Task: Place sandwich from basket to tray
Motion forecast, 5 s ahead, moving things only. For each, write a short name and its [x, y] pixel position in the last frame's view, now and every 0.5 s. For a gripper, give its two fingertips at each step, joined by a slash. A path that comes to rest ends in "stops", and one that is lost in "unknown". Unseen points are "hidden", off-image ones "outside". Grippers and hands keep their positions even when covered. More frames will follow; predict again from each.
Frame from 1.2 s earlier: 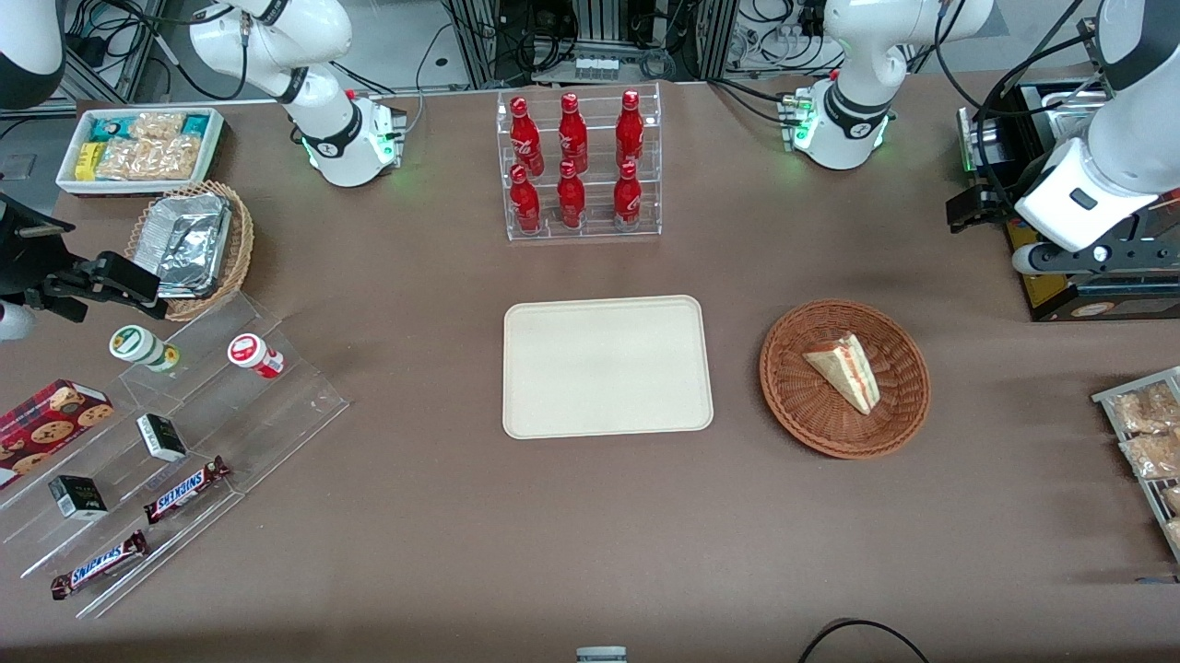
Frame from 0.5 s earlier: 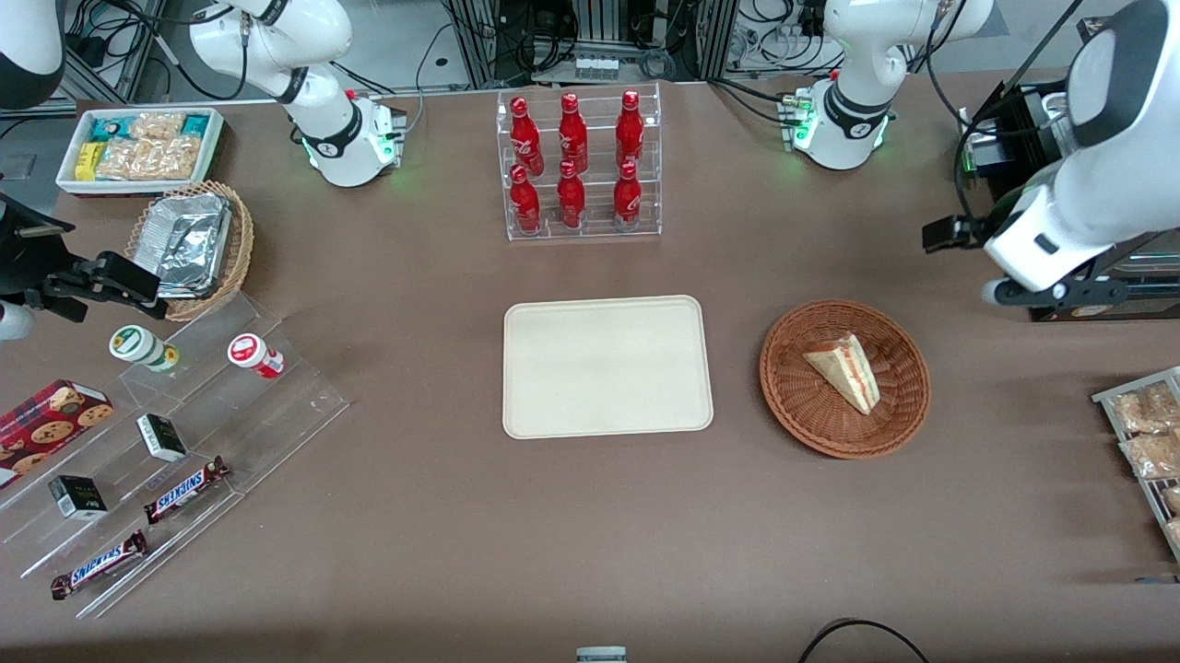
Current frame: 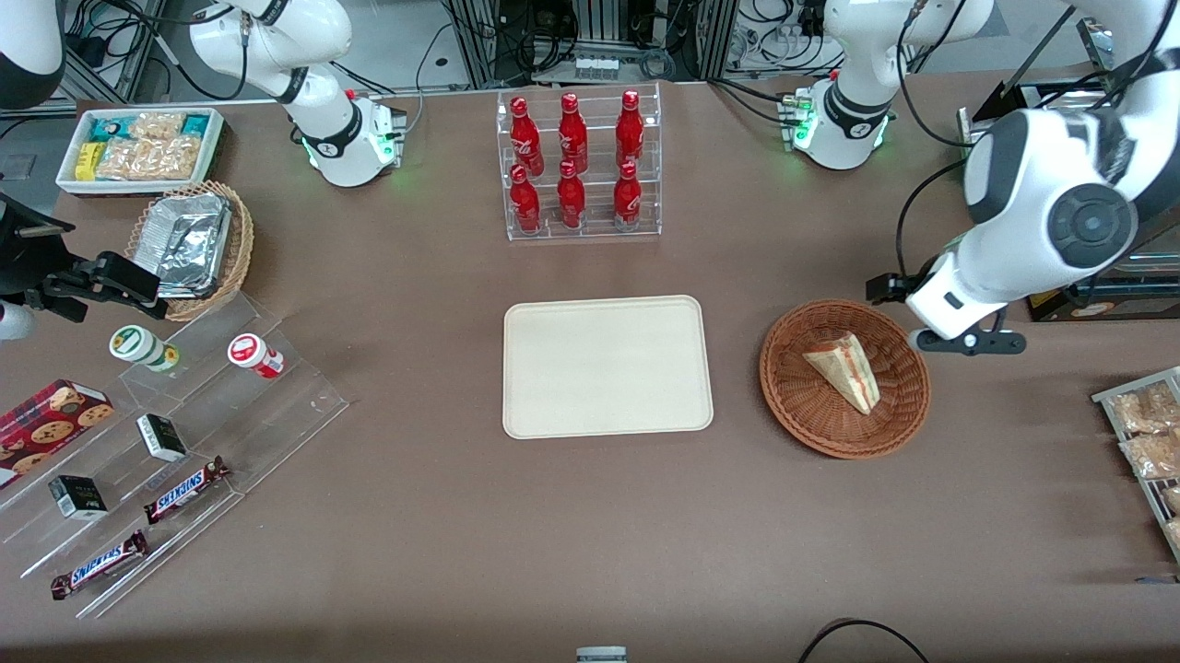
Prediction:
triangular sandwich: [844, 370] [844, 370] [844, 370] [844, 370] [845, 370] [846, 369] [804, 362] [719, 363] [643, 366] [615, 368] [609, 368]
gripper: [880, 296]/[942, 297] [850, 326]/[905, 320] [838, 347]/[880, 320] [838, 362]/[865, 322] [830, 368]/[854, 331] [838, 358]/[847, 346] [815, 325]/[821, 320] [730, 317]/[738, 314] [638, 330]/[646, 329] [611, 339]/[618, 336] [604, 342]/[612, 339]

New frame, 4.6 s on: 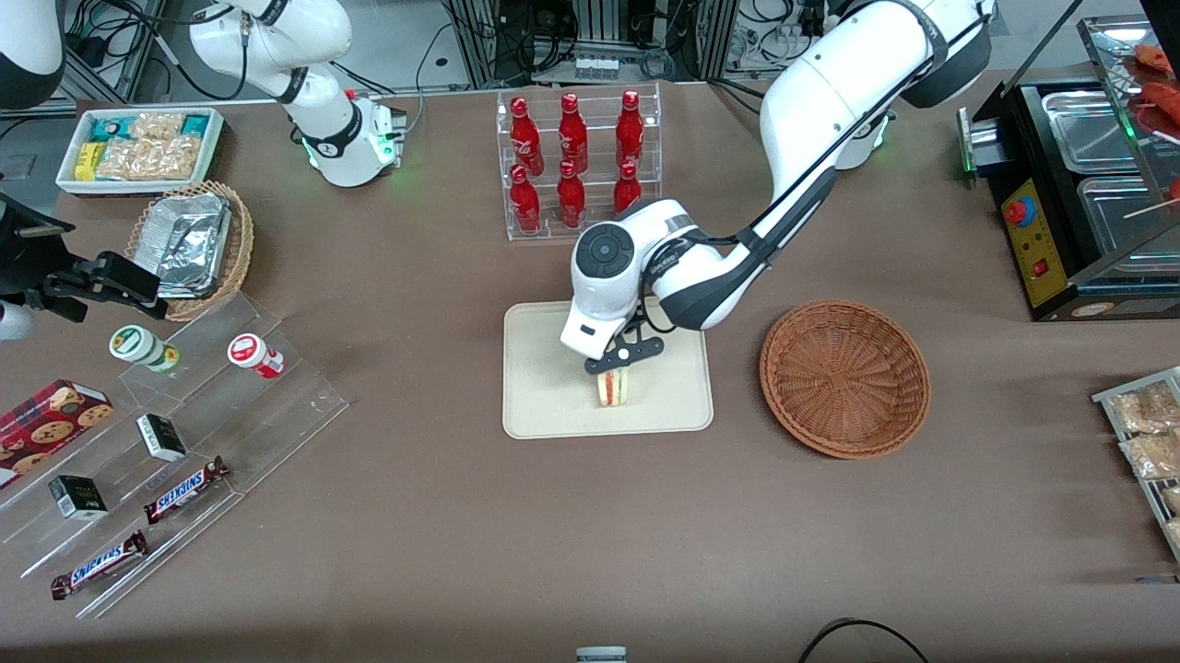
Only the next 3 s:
gripper: [608, 340]/[614, 338] [600, 344]/[615, 338] [593, 347]/[642, 330] [665, 341]/[717, 318] [715, 352]/[769, 330] [809, 304]/[874, 294] [911, 238]/[985, 240]

